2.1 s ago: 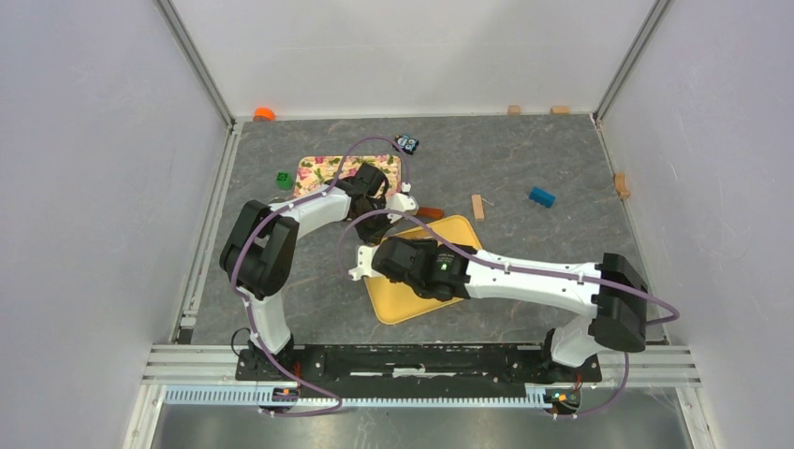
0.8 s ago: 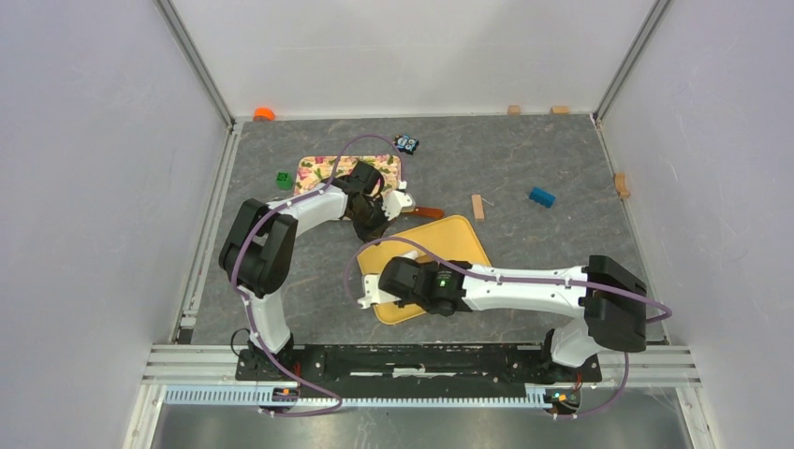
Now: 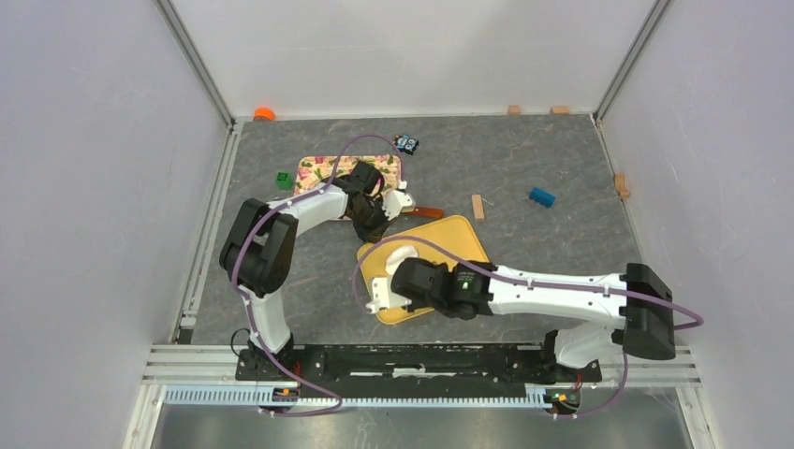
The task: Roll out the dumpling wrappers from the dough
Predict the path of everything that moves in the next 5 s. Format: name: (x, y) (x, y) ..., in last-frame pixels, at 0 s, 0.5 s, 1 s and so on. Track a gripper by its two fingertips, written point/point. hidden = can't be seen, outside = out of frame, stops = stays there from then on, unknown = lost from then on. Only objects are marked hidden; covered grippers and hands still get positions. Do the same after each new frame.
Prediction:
wooden dough roller: hidden (381, 232) (387, 230) (385, 238) hidden hidden hidden (413, 216) (413, 222) (409, 231) (424, 249)
robot's right gripper: (431, 282)/(430, 270) (402, 237)/(410, 226) (404, 243)/(413, 235) (404, 246)/(413, 239) (415, 260)/(424, 253) (429, 256)/(438, 248) (428, 248)/(435, 239) (420, 226)/(424, 216) (422, 234)/(424, 224) (412, 249)/(412, 238) (428, 266)/(428, 255)

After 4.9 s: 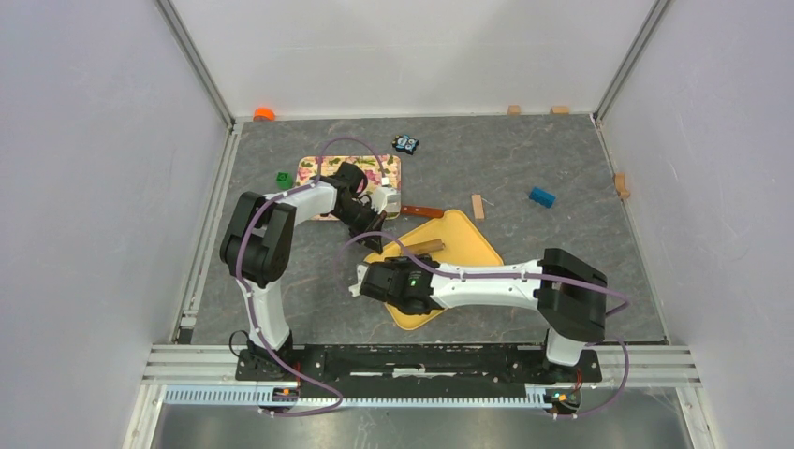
wooden dough roller: (422, 248) (438, 258) (446, 240) (425, 261) (427, 262) (428, 265) (427, 265) (427, 266) (426, 268) (424, 266) (422, 275)
robot's right gripper: (426, 265)/(426, 254) (443, 275)/(444, 264) (454, 258)/(456, 247) (431, 280)/(431, 269) (434, 282)/(434, 271) (434, 285)/(435, 274) (435, 298)/(436, 286) (431, 300)/(432, 288) (429, 293)/(431, 281) (431, 303)/(433, 290) (431, 307)/(433, 294)

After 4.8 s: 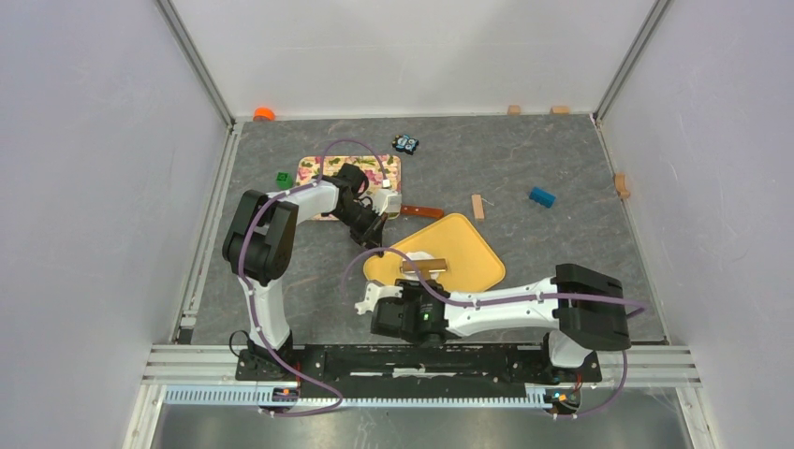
wooden dough roller: (423, 265) (421, 290) (411, 269) (419, 272) (421, 273) (420, 272) (420, 275) stops
robot's right gripper: (428, 296)/(431, 283) (425, 305)/(428, 293) (414, 283)/(417, 271) (426, 299)/(427, 288) (427, 297)/(428, 286) (427, 306)/(428, 295) (425, 302)/(425, 291) (423, 295)/(424, 283) (427, 306)/(428, 294) (430, 314)/(430, 302) (429, 315)/(430, 303)

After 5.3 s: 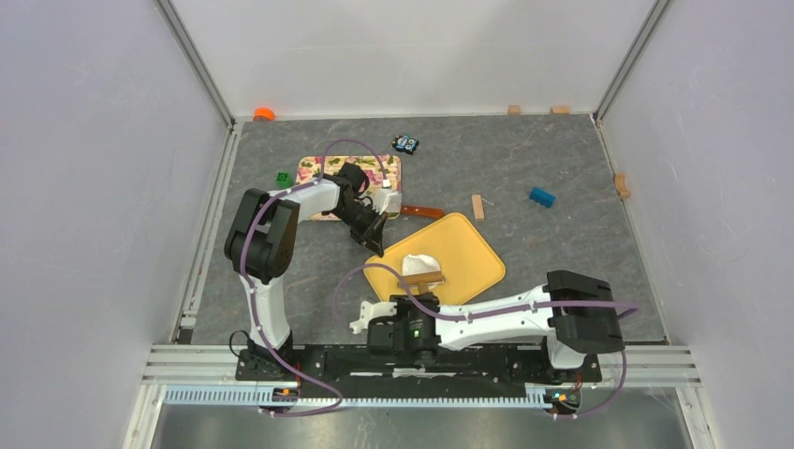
wooden dough roller: (422, 279) (425, 292) (425, 293) (416, 259) (425, 255) (424, 249) (424, 256) (423, 254) (422, 254) (423, 263) (424, 243)
robot's right gripper: (428, 306)/(429, 294) (433, 319)/(434, 307) (436, 323)/(437, 311) (426, 271)/(430, 260) (430, 281)/(432, 270) (427, 273)/(429, 263) (429, 280)/(431, 269) (426, 283)/(428, 273) (425, 272)/(428, 261) (427, 287)/(430, 277) (424, 267)/(428, 257)

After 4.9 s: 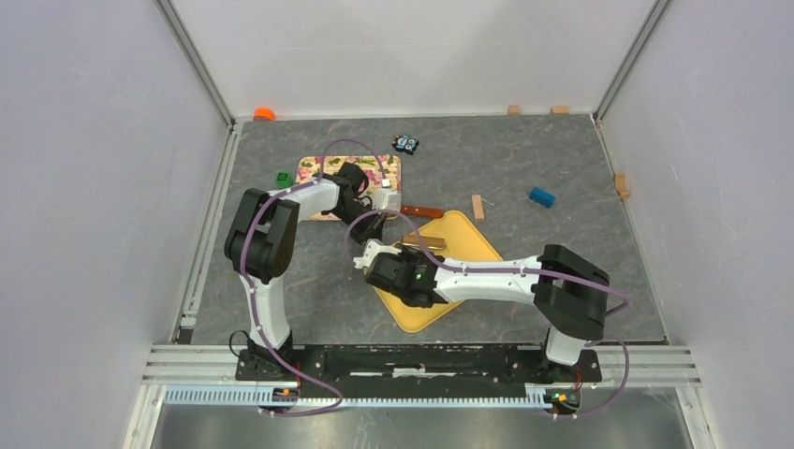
wooden dough roller: (424, 242) (423, 253) (422, 264) (421, 273) (420, 282) (417, 283) (417, 281) (410, 277) (403, 280) (395, 283) (405, 281)
robot's right gripper: (425, 265)/(429, 255) (426, 290)/(429, 280) (424, 289)/(427, 278) (423, 289)/(426, 279) (428, 316)/(430, 305) (422, 307)/(424, 296) (425, 314)/(427, 302) (424, 320)/(425, 308) (430, 332)/(430, 320) (410, 318)/(412, 305) (429, 285)/(428, 273)

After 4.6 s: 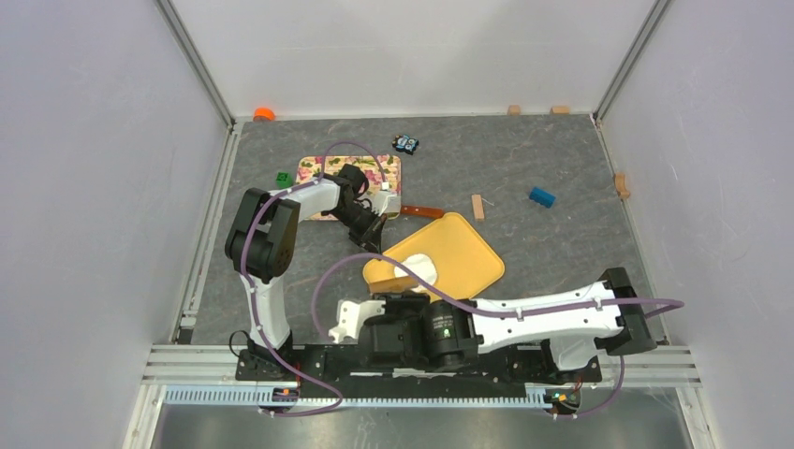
wooden dough roller: (393, 284) (410, 280) (427, 275) (421, 273) (418, 274) (420, 284) (420, 289) (419, 294) (403, 285) (395, 267) (403, 281)
robot's right gripper: (406, 303)/(408, 290) (434, 291)/(433, 279) (435, 297)/(434, 285) (432, 306)/(432, 295) (425, 297)/(426, 286) (430, 305)/(430, 294) (425, 308)/(425, 297) (424, 310)/(424, 298) (408, 296)/(409, 283) (402, 279)/(401, 268) (416, 306)/(416, 294)

